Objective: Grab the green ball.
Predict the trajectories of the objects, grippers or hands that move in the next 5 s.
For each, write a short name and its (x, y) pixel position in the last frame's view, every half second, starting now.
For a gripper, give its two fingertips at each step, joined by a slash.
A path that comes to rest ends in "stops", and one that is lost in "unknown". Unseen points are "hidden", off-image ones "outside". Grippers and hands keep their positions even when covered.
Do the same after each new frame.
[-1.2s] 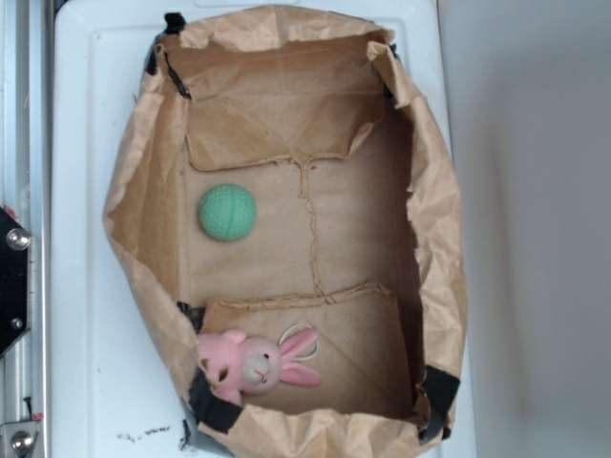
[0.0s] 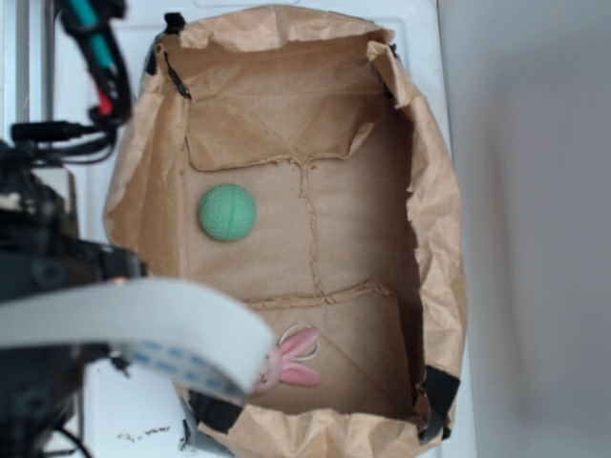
robot gripper: (52, 386)/(50, 205) (146, 330)/(145, 157) (204, 294)/(205, 134) (213, 292)/(216, 147) (221, 289)/(227, 151) (215, 280)/(222, 144) (216, 279)/(223, 143) (241, 277)/(249, 146) (260, 275)/(270, 151) (243, 274)/(256, 156) (229, 264)/(237, 154)

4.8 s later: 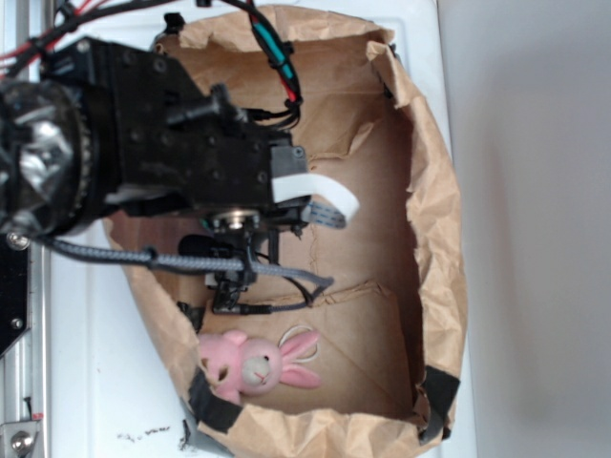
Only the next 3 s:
robot gripper: (229, 267)/(239, 155) (229, 259)/(235, 153) (220, 258)/(223, 155) (216, 243)/(219, 177) (218, 238)/(221, 183) (235, 228)/(238, 170) (262, 213)/(264, 148)

